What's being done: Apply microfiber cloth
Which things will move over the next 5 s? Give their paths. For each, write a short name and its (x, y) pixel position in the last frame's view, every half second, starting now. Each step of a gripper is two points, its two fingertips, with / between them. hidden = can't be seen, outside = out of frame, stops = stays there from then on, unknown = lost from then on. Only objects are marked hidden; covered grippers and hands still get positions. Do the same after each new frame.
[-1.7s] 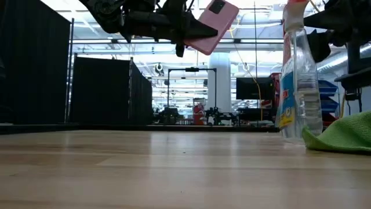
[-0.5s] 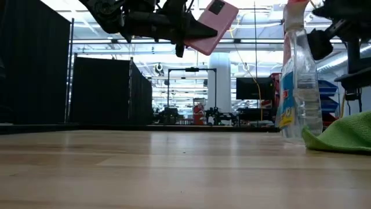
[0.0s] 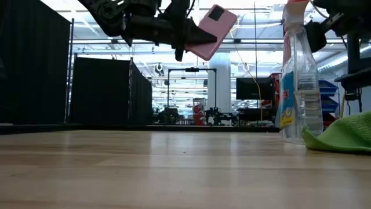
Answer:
pink smartphone: (211, 33) (232, 35) (254, 42) (264, 45) (265, 45) (263, 41) (253, 23) (249, 21) (233, 23) (204, 57) (192, 93)
clear spray bottle: (300, 73) (300, 73) (300, 73) (299, 73) (297, 73) (295, 71) (291, 64) (281, 71) (278, 73) stops
left gripper: (217, 39)/(213, 41) (239, 42)/(235, 43) (261, 49)/(257, 50) (271, 52)/(266, 53) (273, 52)/(268, 53) (270, 49)/(266, 50) (259, 31)/(254, 33) (256, 29)/(252, 31) (236, 32)/(233, 34) (203, 66)/(200, 66) (190, 103)/(188, 101)
right gripper: (314, 2)/(294, 29) (293, 15)/(274, 38) (289, 15)/(271, 39) (288, 16)/(271, 38) (286, 20)/(273, 37) (285, 18)/(273, 35) (283, 9)/(272, 28) (286, 9)/(277, 26) (286, 2)/(287, 5) (284, 0)/(289, 1) (287, 2)/(289, 3)

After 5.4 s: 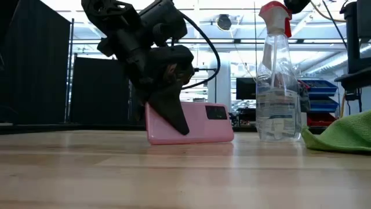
pink smartphone: (190, 122) (190, 123) (188, 126) (184, 127) (181, 125) (180, 125) (180, 132) (181, 136) stops
clear spray bottle: (278, 73) (272, 74) (270, 74) (270, 74) (269, 74) (268, 75) (267, 76) (268, 74) (266, 75) (263, 76) (260, 79)
left gripper: (186, 134)/(185, 131) (185, 137)/(184, 134) (186, 136)/(185, 134) (182, 136)/(180, 134) (177, 134)/(175, 132) (176, 128)/(174, 128) (175, 125)/(171, 125) (171, 114)/(167, 116) (168, 112)/(166, 113) (166, 113)/(164, 114) (164, 119)/(162, 119)
right gripper: (286, 8)/(283, 11) (268, 4)/(273, 15) (260, 2)/(268, 16) (260, 2)/(268, 16) (259, 2)/(268, 16) (259, 6)/(270, 16) (256, 5)/(269, 12) (279, 1)/(286, 4) (279, 45)/(283, 46) (270, 100)/(274, 99) outside

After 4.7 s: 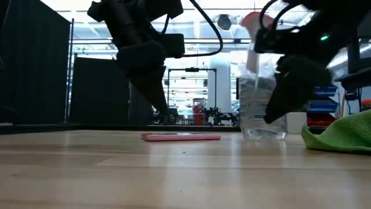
pink smartphone: (181, 136) (181, 136) (181, 136) (180, 137) (177, 137) (175, 138) (171, 138) (168, 138) (165, 138) (166, 138) (168, 138)
clear spray bottle: (261, 77) (259, 80) (257, 82) (256, 83) (256, 83) (256, 83) (257, 83) stops
green microfiber cloth: (347, 134) (348, 134) (349, 134) (316, 131) (262, 126) (208, 122) (202, 122) (207, 123) (210, 124) (202, 125) (194, 127)
left gripper: (166, 113)/(163, 114) (163, 122)/(161, 122) (160, 131)/(158, 131) (157, 136)/(155, 135) (155, 137)/(153, 136) (152, 139)/(151, 137) (151, 138)/(149, 136) stops
right gripper: (267, 121)/(270, 120) outside outside outside outside (188, 110)/(194, 112) (192, 115)/(197, 116) (196, 121)/(201, 121) (198, 126)/(203, 126) (194, 126)/(199, 126) (190, 127)/(195, 127)

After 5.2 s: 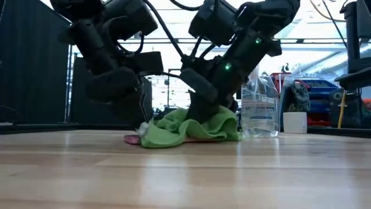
pink smartphone: (169, 138) (171, 138) (168, 138) (166, 138) (166, 138) (165, 138) (164, 138) (166, 138) (168, 138) (171, 138) (177, 138)
green microfiber cloth: (191, 127) (191, 127) (206, 127) (212, 126) (199, 123) (207, 116) (212, 129) (209, 127) (208, 117) (193, 115) (183, 128)
left gripper: (151, 136)/(148, 135) (151, 136)/(149, 135) (152, 136)/(150, 135) (153, 136)/(151, 135) (153, 136)/(150, 135) (147, 132)/(145, 132) (134, 123)/(132, 122) (141, 137)/(138, 135) (148, 120)/(145, 119) (170, 125)/(168, 124) (173, 134)/(170, 134)
right gripper: (188, 128)/(194, 128) (190, 128)/(195, 128) (203, 130)/(208, 129) (205, 129)/(210, 129) (194, 122)/(199, 122) (201, 105)/(206, 106) (204, 131)/(209, 131) (202, 127)/(207, 127) (198, 106)/(203, 107) (186, 104)/(191, 105) (179, 128)/(185, 128)

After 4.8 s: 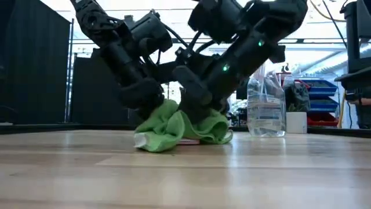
pink smartphone: (177, 138) (178, 139) (178, 139) (179, 138) (187, 139) (188, 139) (187, 139) stops
green microfiber cloth: (183, 127) (183, 129) (182, 130) (175, 128) (200, 125) (216, 127) (273, 112) (328, 116) (341, 123) (344, 129) (344, 129)
left gripper: (173, 134)/(170, 134) (172, 134)/(170, 134) (173, 134)/(171, 134) (173, 134)/(171, 134) (174, 134)/(171, 134) (176, 134)/(173, 134) (176, 134)/(173, 134) (173, 116)/(171, 116) (163, 112)/(160, 112) (150, 114)/(147, 113) (148, 131)/(145, 130)
right gripper: (180, 128)/(185, 128) (178, 128)/(183, 128) (178, 128)/(183, 128) (175, 127)/(180, 127) (196, 127)/(201, 127) (209, 127)/(214, 127) (260, 102)/(266, 102) (338, 111)/(344, 110) (311, 104)/(311, 99) (257, 91)/(249, 81) (231, 123)/(225, 117)

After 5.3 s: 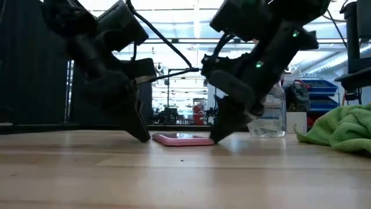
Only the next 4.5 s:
pink smartphone: (183, 139) (176, 139) (177, 136) (184, 132) (190, 128) (199, 122) (197, 118) (187, 119) (183, 126) (181, 130)
left gripper: (147, 142)/(144, 141) (149, 142)/(146, 141) (155, 142)/(152, 141) (163, 142)/(160, 141) (171, 142)/(167, 142) (165, 141)/(161, 141) (148, 119)/(145, 119) (135, 87)/(131, 88) stops
right gripper: (215, 143)/(211, 138) (217, 127)/(206, 120) (211, 124)/(197, 115) (200, 131)/(184, 118) (189, 138)/(170, 120) (192, 134)/(185, 123) (196, 129)/(198, 125) (193, 131)/(196, 128) (190, 137)/(193, 131) (185, 138)/(190, 125)

